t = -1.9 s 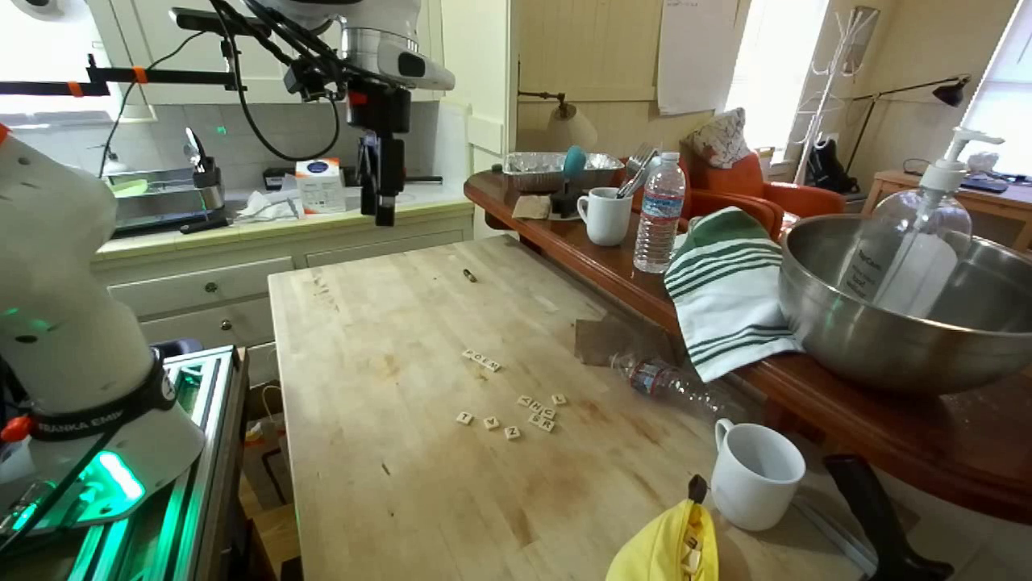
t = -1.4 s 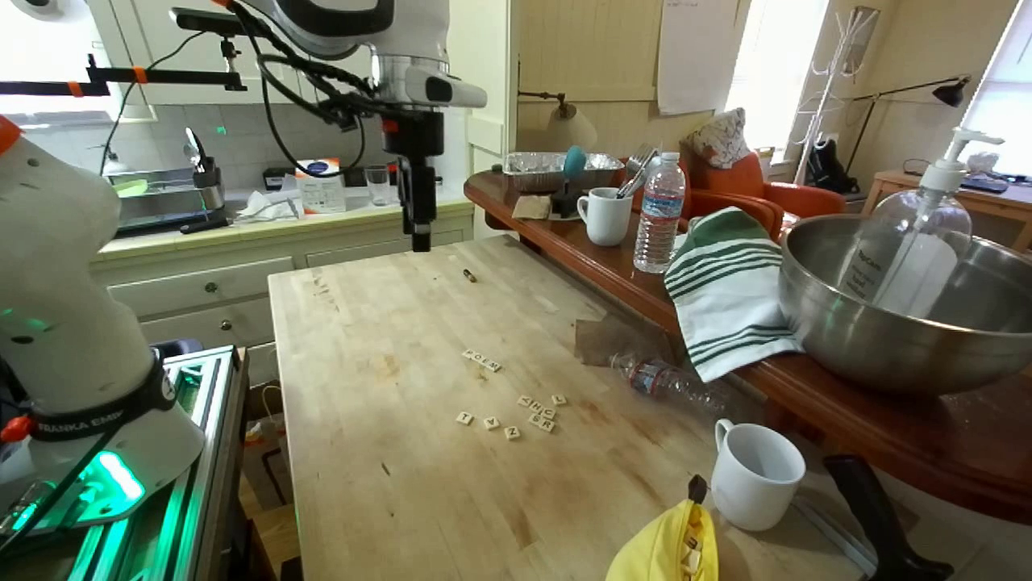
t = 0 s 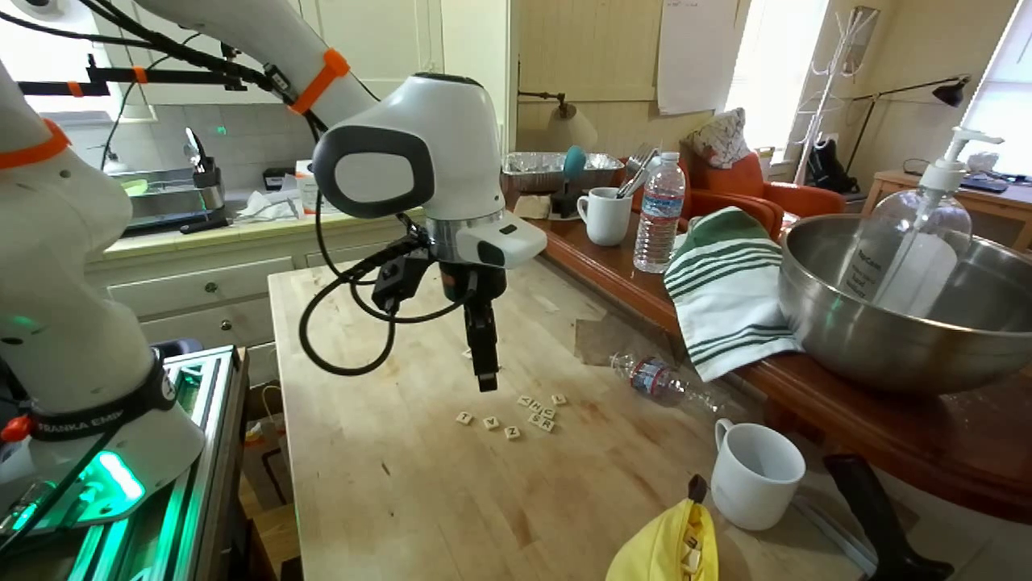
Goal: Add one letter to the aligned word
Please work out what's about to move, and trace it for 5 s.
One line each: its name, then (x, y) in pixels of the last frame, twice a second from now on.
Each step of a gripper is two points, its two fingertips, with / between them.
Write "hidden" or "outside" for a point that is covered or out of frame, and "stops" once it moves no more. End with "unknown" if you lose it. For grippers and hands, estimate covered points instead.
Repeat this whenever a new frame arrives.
cream letter tile: (535, 418) (535, 418) (535, 418) (536, 418) (536, 417) (537, 417) (537, 416) (531, 415) (516, 413) (501, 410) (498, 401)
gripper: (489, 389)/(483, 350) (507, 394)/(499, 355) (525, 409)/(519, 388) (529, 408)/(529, 408) (534, 415)/(534, 415) (540, 417)/(540, 417) (541, 414)/(541, 414) (537, 413)/(537, 413) (518, 416)/(517, 416) (501, 413)/(501, 413) (499, 404)/(499, 404)

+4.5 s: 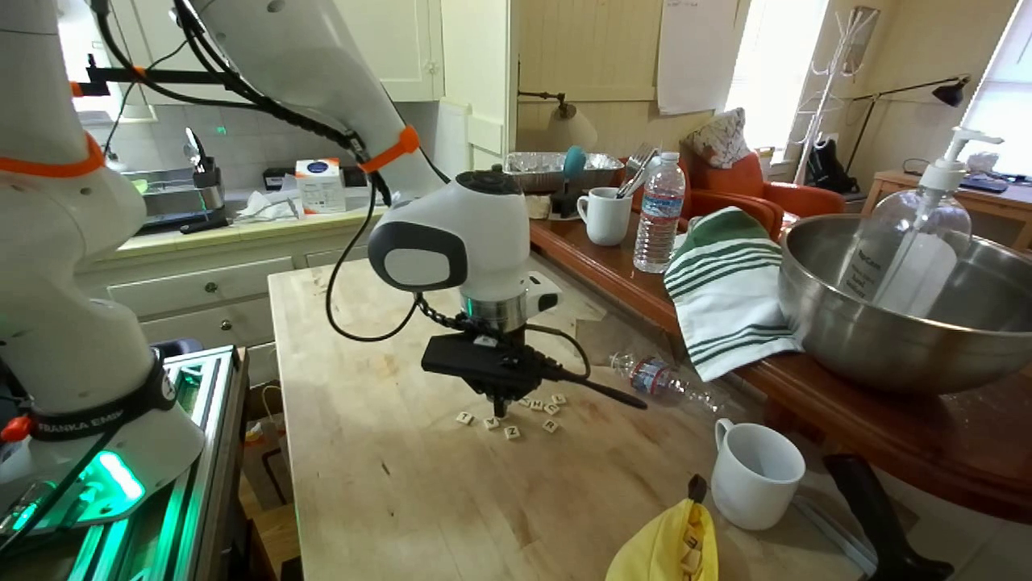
cream letter tile: (500, 410) (498, 401) (498, 399) (498, 399) (498, 399) (498, 399) (498, 399) (498, 399) (499, 392) (499, 386) (500, 382)
gripper: (501, 413)/(500, 413) (499, 403)/(498, 403) (500, 393)/(500, 393) (508, 385)/(508, 385) (501, 394)/(501, 394) (491, 396)/(491, 396) (495, 395)/(495, 395) (503, 398)/(503, 398) (504, 398)/(504, 398) (504, 382)/(503, 381) (505, 378)/(505, 378)

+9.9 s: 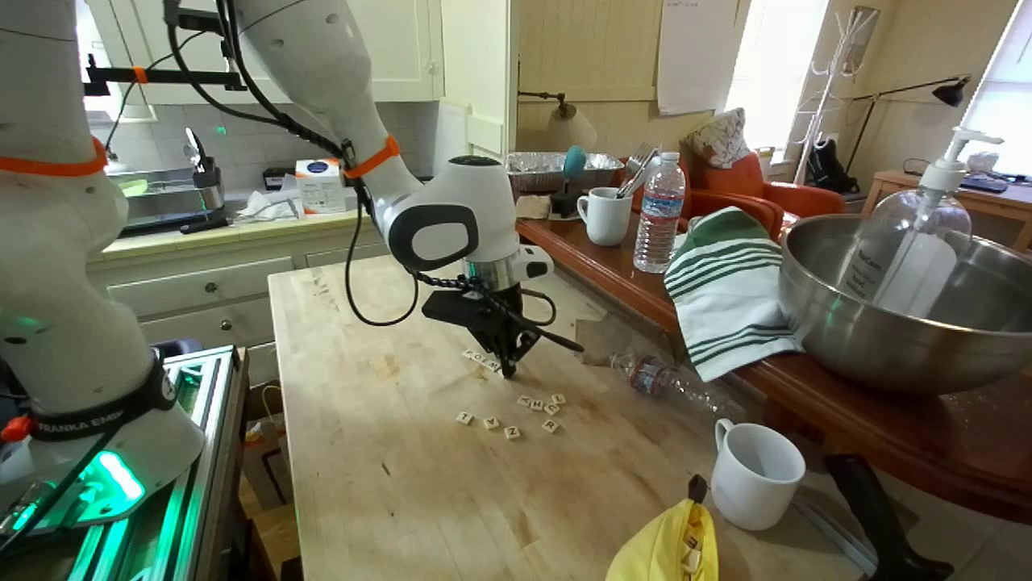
gripper: (510, 373)/(510, 373) (510, 373)/(510, 373) (510, 372)/(509, 372) (509, 371)/(508, 371) (508, 371)/(507, 371) (507, 370)/(507, 370) (506, 370)/(506, 370) (505, 367)/(504, 367) (506, 363)/(506, 363) (504, 355)/(503, 355) (505, 355)/(488, 352)

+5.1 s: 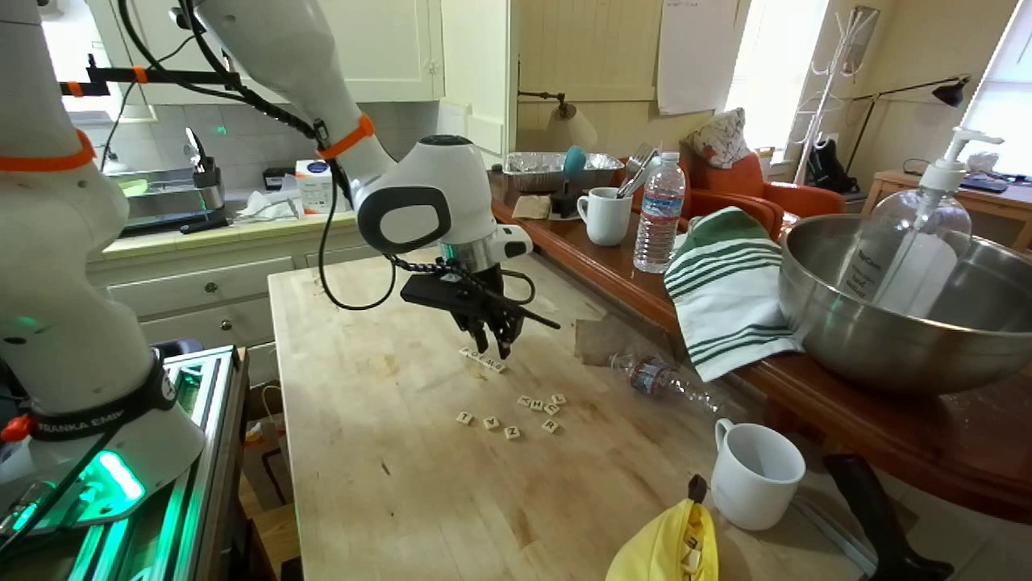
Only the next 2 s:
gripper: (505, 355)/(485, 350) (501, 351)/(465, 335) (488, 345)/(456, 326) (485, 340)/(453, 320) (487, 336)/(455, 316)

